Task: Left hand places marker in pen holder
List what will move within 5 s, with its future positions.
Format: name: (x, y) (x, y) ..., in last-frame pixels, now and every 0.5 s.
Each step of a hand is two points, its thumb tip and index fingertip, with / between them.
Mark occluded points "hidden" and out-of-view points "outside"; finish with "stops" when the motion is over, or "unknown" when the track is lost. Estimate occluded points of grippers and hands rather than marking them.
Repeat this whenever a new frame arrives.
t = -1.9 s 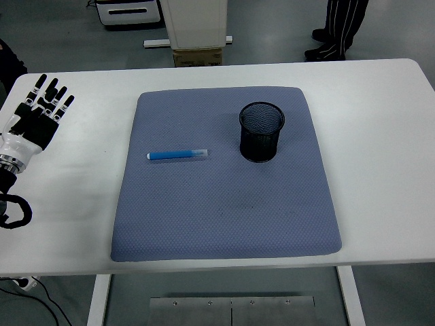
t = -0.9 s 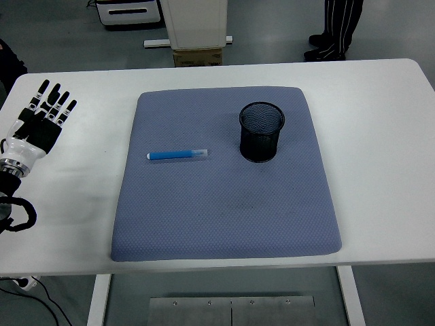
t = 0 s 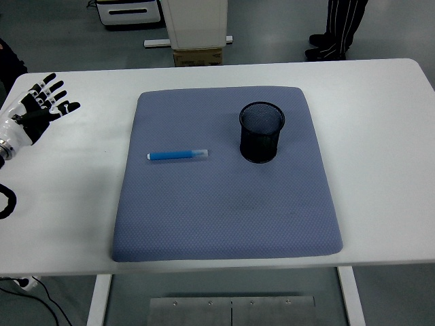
black and white five-fingered robot hand: (79, 105)/(54, 75) (125, 116)/(117, 67) (147, 129)/(155, 74) (150, 109)/(156, 55) (149, 146)/(164, 91) (161, 163)/(187, 110) (173, 172)/(204, 124) (170, 180)/(207, 136) (174, 182)/(209, 144) (179, 174)/(203, 157) (181, 172)/(197, 162)

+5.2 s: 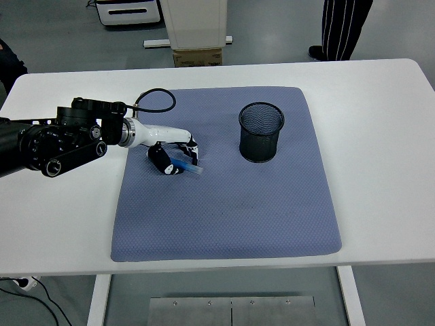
blue marker with translucent cap: (175, 162) (178, 156) (178, 155) (180, 158) (179, 158) (179, 157) (180, 155) (183, 146) (190, 123) (213, 106) (247, 103)
black and white five-fingered robot hand: (182, 171)/(195, 164) (183, 168)/(192, 163) (183, 167)/(192, 163) (182, 167)/(194, 164) (181, 165)/(192, 163) (181, 165)/(191, 163) (182, 163)/(191, 161) (185, 154)/(194, 152) (192, 132)/(202, 130) (215, 115)/(225, 113) (249, 112)/(260, 108)

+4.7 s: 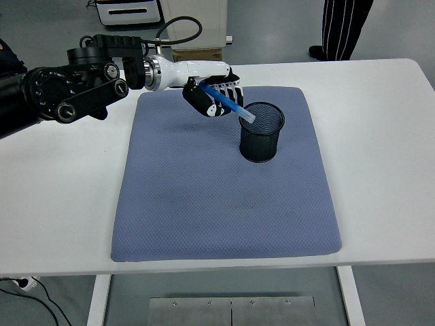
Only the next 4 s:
blue marker with translucent cap: (226, 101) (261, 104) (284, 105) (286, 104) (275, 123) (266, 130) stops
black and white five-fingered robot hand: (228, 111)/(238, 108) (263, 113)/(275, 108) (282, 114)/(295, 107) (283, 114)/(295, 106) (281, 112)/(298, 94) (289, 92)/(294, 46) (228, 54)/(212, 7) (135, 63)/(118, 22) (60, 80)/(46, 43)

